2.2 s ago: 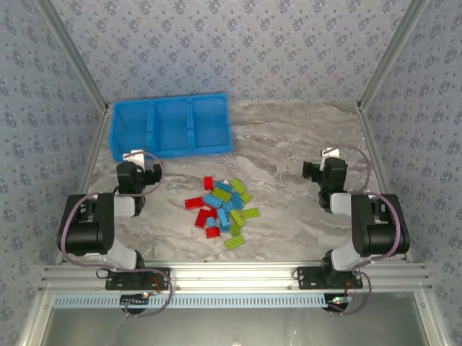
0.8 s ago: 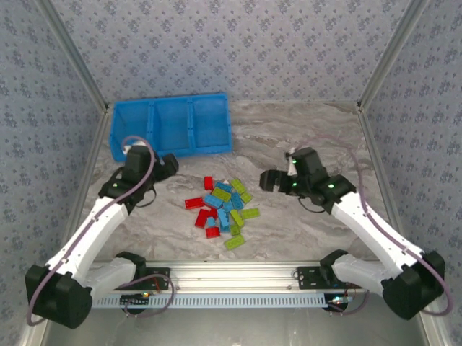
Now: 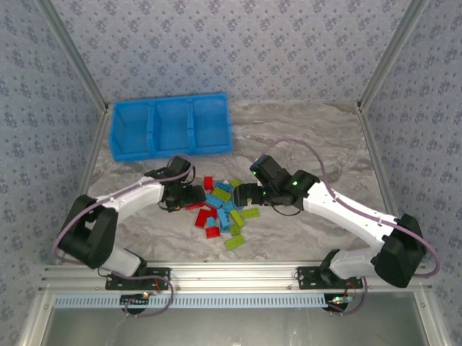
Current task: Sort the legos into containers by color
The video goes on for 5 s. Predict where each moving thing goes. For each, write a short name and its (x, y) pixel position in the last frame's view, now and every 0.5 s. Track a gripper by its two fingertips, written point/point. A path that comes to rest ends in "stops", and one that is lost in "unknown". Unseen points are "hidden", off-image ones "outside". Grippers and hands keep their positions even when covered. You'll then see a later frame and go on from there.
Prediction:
long red brick: (194, 203) (193, 205) hidden hidden (136, 133) (140, 140) stops
long green brick: (222, 194) (223, 193) (223, 193) (223, 193) (223, 193) (223, 193) (223, 193) (223, 193) hidden hidden (212, 141)
robot's left gripper: (181, 206)/(200, 199) (184, 204)/(200, 199) (174, 189)/(188, 184) (124, 127)/(136, 118) (127, 131)/(139, 122) (121, 126)/(136, 113) (171, 149)/(196, 160) (175, 168)/(195, 189) (176, 171)/(194, 191) (158, 160)/(182, 176) (157, 161)/(181, 176)
robot's right gripper: (239, 198)/(265, 196) (242, 197)/(268, 196) (242, 196)/(268, 196) (247, 196)/(273, 196) (252, 194)/(278, 195) (256, 191)/(282, 193) (232, 180)/(250, 177) (218, 195)/(232, 191) (224, 191)/(231, 189) (210, 131)/(217, 129) (197, 122)/(209, 118)

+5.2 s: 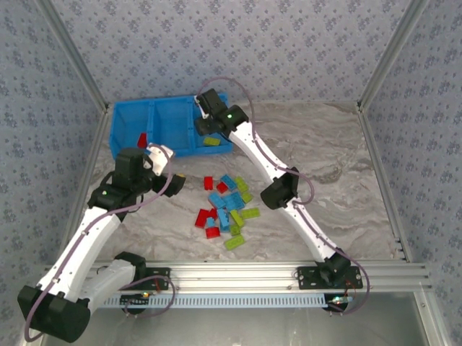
long blue brick: (217, 200) (217, 200) (216, 201) (215, 201) (215, 201) hidden (178, 130) hidden hidden (178, 130) (178, 130)
robot's left gripper: (157, 161)/(181, 175) (183, 176)/(205, 175) (210, 200)/(229, 194) (212, 201)/(221, 198) (209, 192)/(216, 190) (166, 136)/(173, 133) (168, 125)/(178, 120) (178, 133)/(193, 132) (187, 173)/(204, 195) stops
robot's right gripper: (201, 126)/(213, 121) (233, 145)/(255, 128) (263, 187)/(287, 172) (261, 190)/(286, 180) (257, 186)/(282, 179) (254, 184)/(279, 178) (257, 187)/(282, 182) (251, 184)/(274, 182) (245, 192)/(262, 194) (243, 194)/(258, 201) (243, 195)/(256, 202)

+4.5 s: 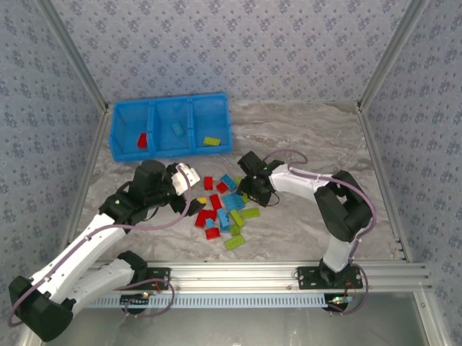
small green brick: (246, 197) hidden (253, 198) hidden hidden hidden (219, 129) stops
rounded red brick: (209, 183) (209, 183) (209, 183) (209, 183) (209, 183) (209, 183) (208, 183) (207, 183) (206, 183) hidden (131, 138)
robot's left gripper: (189, 174)/(204, 198) (188, 173)/(204, 197) (188, 175)/(203, 199) (177, 165)/(197, 186) (142, 156)/(170, 161) (142, 157)/(171, 161) (176, 174)/(199, 169) (203, 178)/(218, 175) (203, 180)/(209, 179) (130, 120)/(137, 117) (123, 126)/(135, 122)
robot's right gripper: (242, 194)/(257, 201) (243, 195)/(256, 202) (249, 195)/(261, 198) (245, 171)/(253, 171) (207, 129)/(214, 127) (212, 135)/(223, 131) (241, 161)/(259, 153) (256, 186)/(277, 182) (258, 182)/(279, 179) (258, 178)/(280, 177) (263, 179)/(286, 178)

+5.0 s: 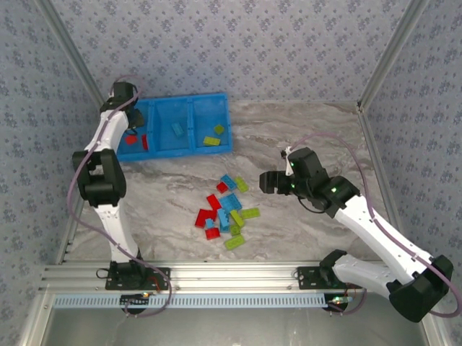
long blue brick: (228, 182) (228, 182) (229, 181) (230, 180) hidden hidden hidden (175, 123) stops
robot's left gripper: (123, 126)/(135, 122) (166, 131)/(180, 133) (182, 182)/(194, 210) (183, 182)/(194, 211) (163, 164)/(184, 185) (117, 154)/(146, 152) (118, 155)/(147, 154) (141, 157)/(167, 162) (190, 174)/(211, 173) (212, 183)/(229, 180) (216, 186)/(223, 186)
robot's right gripper: (263, 179)/(286, 178) (251, 187)/(272, 186) (219, 175)/(237, 172) (224, 180)/(233, 177) (219, 163)/(225, 162) (178, 136)/(183, 134) (172, 122)/(183, 116) (198, 149)/(208, 137) (242, 171)/(259, 158) (252, 182)/(274, 174) (250, 184)/(271, 177)

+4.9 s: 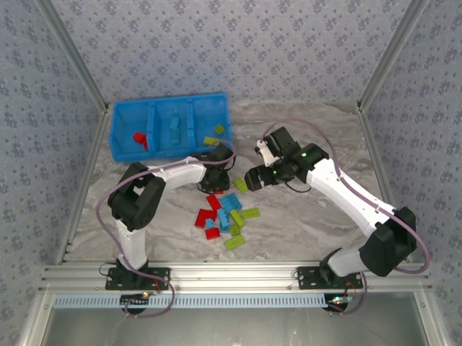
small green brick: (219, 129) (219, 129) (219, 129) (219, 129) (219, 129) (219, 129) hidden hidden hidden (219, 120) (219, 120)
small red brick: (219, 190) hidden hidden hidden hidden (126, 152) stops
long green brick: (241, 185) (241, 185) (241, 185) hidden hidden (239, 179) (227, 150) (214, 127) stops
robot's left gripper: (215, 187)/(224, 186) (184, 154)/(191, 152) (123, 129)/(130, 126) (125, 127)/(135, 122) (170, 163)/(183, 174) (189, 188)/(195, 214) (186, 184)/(194, 211) (179, 177)/(192, 203) (179, 177)/(192, 203) (175, 169)/(196, 179) (186, 217)/(198, 218)
robot's right gripper: (250, 182)/(272, 175) (247, 185)/(267, 178) (248, 189)/(268, 183) (250, 186)/(272, 181) (238, 184)/(257, 179) (239, 187)/(251, 184) (240, 171)/(247, 169) (214, 131)/(220, 129) (217, 128)/(231, 123) (248, 155)/(269, 150) (249, 180)/(270, 177)

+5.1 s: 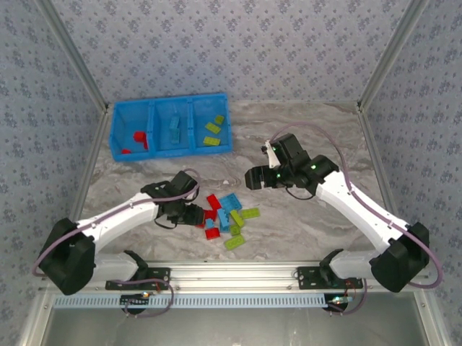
long red brick: (202, 218) hidden (197, 200) hidden (128, 132) stops
long blue brick: (235, 202) (235, 202) (235, 202) (235, 202) (235, 202) (235, 202) (235, 202) (237, 200) (239, 196) (196, 128) hidden
robot's left gripper: (188, 219)/(199, 220) (194, 223)/(206, 224) (198, 218)/(202, 218) (144, 154)/(149, 152) (124, 129)/(133, 125) (147, 125)/(159, 124) (189, 183)/(196, 202) (191, 184)/(198, 206) (182, 175)/(194, 198) (129, 151)/(155, 155) (130, 153)/(155, 158)
robot's right gripper: (249, 181)/(270, 178) (249, 182)/(270, 180) (241, 185)/(260, 183) (236, 189)/(255, 187) (242, 185)/(262, 181) (242, 183)/(262, 180) (230, 198)/(247, 195) (231, 201)/(244, 199) (236, 196)/(242, 195) (195, 132)/(200, 130) (169, 121)/(181, 115)

